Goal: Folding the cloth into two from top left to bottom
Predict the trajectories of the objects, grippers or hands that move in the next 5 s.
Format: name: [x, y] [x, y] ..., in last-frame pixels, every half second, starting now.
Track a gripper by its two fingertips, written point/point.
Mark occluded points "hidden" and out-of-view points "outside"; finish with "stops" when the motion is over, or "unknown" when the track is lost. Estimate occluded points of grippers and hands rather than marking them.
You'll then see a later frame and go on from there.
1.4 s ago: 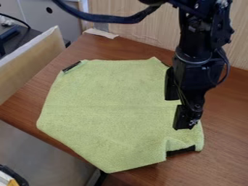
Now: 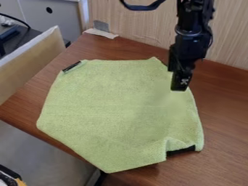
green cloth: [119, 111] [119, 111] [119, 111] [120, 111] [120, 111] [120, 111] [120, 111] [119, 111] [115, 118] [113, 123] [112, 124]
black robot gripper: [178, 90]/[173, 71] [178, 85]/[175, 69] [177, 80]/[176, 66] [177, 80]/[176, 73] [176, 80]/[176, 76] [171, 80]/[170, 76] [166, 80]/[164, 76] [161, 80]/[158, 76] [146, 108]/[141, 100] [137, 131]/[131, 121] [134, 139]/[128, 130]

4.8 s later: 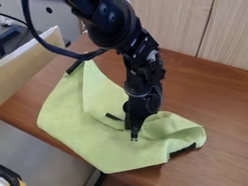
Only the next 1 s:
black robot gripper: [134, 140]/[128, 129] [134, 136]/[128, 127] [147, 128]/[144, 101]

